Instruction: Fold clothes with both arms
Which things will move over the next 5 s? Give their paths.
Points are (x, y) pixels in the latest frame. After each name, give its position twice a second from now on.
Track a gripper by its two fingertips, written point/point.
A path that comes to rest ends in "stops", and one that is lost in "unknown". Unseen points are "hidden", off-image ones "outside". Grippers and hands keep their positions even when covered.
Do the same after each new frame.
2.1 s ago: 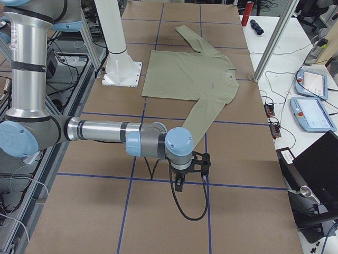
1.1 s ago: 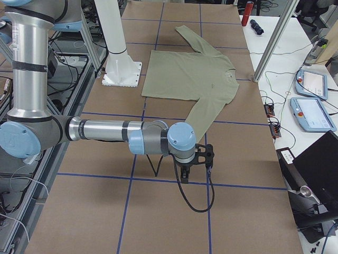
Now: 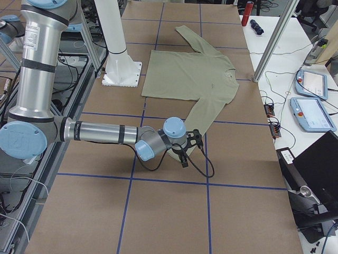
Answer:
robot's right gripper: (180, 148)/(185, 164) (178, 141)/(181, 155) (176, 143)/(178, 157) (174, 143)/(176, 157) (173, 149)/(174, 163) (173, 150)/(175, 164) (174, 150)/(175, 164) (174, 154)/(175, 161) (176, 155)/(176, 155) (182, 142)/(182, 142) (199, 114)/(199, 114)

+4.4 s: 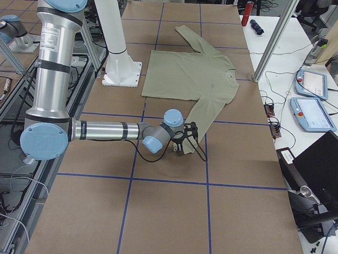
olive green long-sleeved shirt: (194, 81) (194, 79) (194, 77) (194, 75) (193, 72) stops
robot's right gripper: (180, 146)/(180, 146) (195, 120)/(195, 121) (206, 88)/(206, 88) (210, 63)/(210, 63) (205, 50)/(205, 50) (199, 48)/(199, 48) (195, 46)/(195, 46) (193, 47)/(193, 47) (194, 46)/(195, 48) (193, 40)/(197, 47) (196, 47)/(198, 55)

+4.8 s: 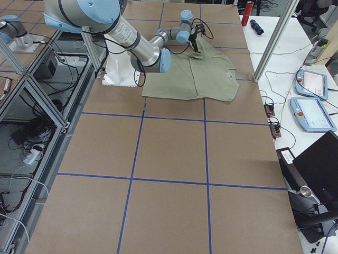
robot's left gripper: outside/(193, 2) (198, 5)/(197, 9) (192, 12)/(193, 16) (184, 19)/(187, 22) (180, 23)/(182, 27) (179, 23)/(182, 28) (179, 24)/(182, 29) (179, 25)/(182, 29) (181, 28)/(181, 28) (181, 28)/(181, 28) (186, 33)/(186, 33)
robot's right gripper: (194, 44)/(197, 52) (200, 51)/(202, 59) (205, 65)/(206, 73) (203, 80)/(206, 90) (202, 84)/(205, 94) (202, 84)/(205, 94) (202, 84)/(205, 95) (202, 84)/(205, 94) (202, 84)/(205, 94) (201, 84)/(204, 95) (197, 87)/(200, 98)

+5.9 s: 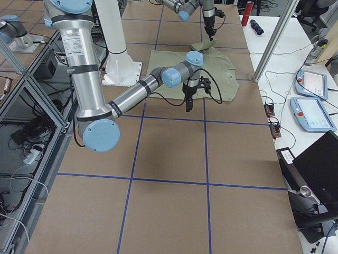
robot's left gripper: (211, 41)/(211, 41) (220, 49)/(220, 49) (208, 66)/(208, 66) (202, 75)/(202, 75) (198, 81)/(199, 81) (198, 76)/(202, 78) (194, 59)/(197, 62) (188, 43)/(188, 47) (181, 33)/(179, 38) (178, 30)/(176, 34) (178, 31)/(175, 35)
robot's right gripper: (186, 100)/(188, 112) (184, 103)/(185, 115) (184, 105)/(185, 117) (184, 106)/(185, 117) (185, 105)/(186, 117) (185, 103)/(186, 115) (185, 96)/(185, 107) (177, 87)/(176, 98) (163, 84)/(160, 94) (154, 83)/(151, 93) (149, 85)/(146, 94)

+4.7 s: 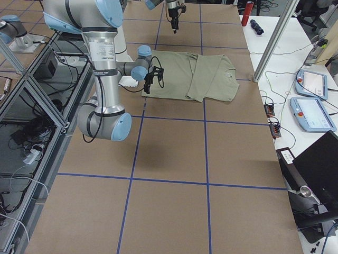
robot's left gripper: (178, 30)/(175, 34) (178, 32)/(176, 35) (178, 32)/(176, 36) (178, 32)/(176, 36) (178, 32)/(176, 36) (178, 32)/(176, 36) (178, 32)/(176, 36) (170, 38)/(170, 42) (157, 47)/(158, 51) (155, 49)/(156, 54) (155, 50)/(156, 54)
robot's right gripper: (152, 84)/(149, 93) (148, 86)/(145, 95) (147, 88)/(144, 97) (147, 89)/(144, 97) (147, 92)/(144, 98) (146, 95)/(145, 97) (145, 93)/(145, 94) (145, 90)/(145, 90) stops

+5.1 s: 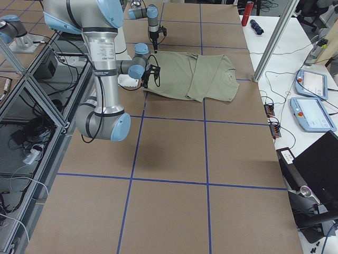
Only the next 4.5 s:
olive green long-sleeved shirt: (192, 76) (192, 76) (191, 75) (186, 74) (181, 74) (183, 75) (186, 77) (191, 77) (195, 77) (197, 77)
robot's left gripper: (155, 50)/(156, 53) (155, 52)/(155, 52) (154, 50)/(154, 50) (149, 47)/(149, 47) (142, 42)/(142, 42) (144, 41)/(144, 41) (160, 38)/(160, 38) (173, 32)/(173, 32) (183, 37)/(183, 37) (192, 43)/(192, 43)
robot's right gripper: (146, 88)/(146, 88) (146, 88)/(146, 88) (146, 85)/(146, 85) (142, 84)/(142, 84) (133, 80)/(133, 80) (139, 79)/(139, 80) (158, 78)/(157, 79) (182, 76)/(182, 77) (199, 77)/(199, 77) (212, 82)/(212, 82)

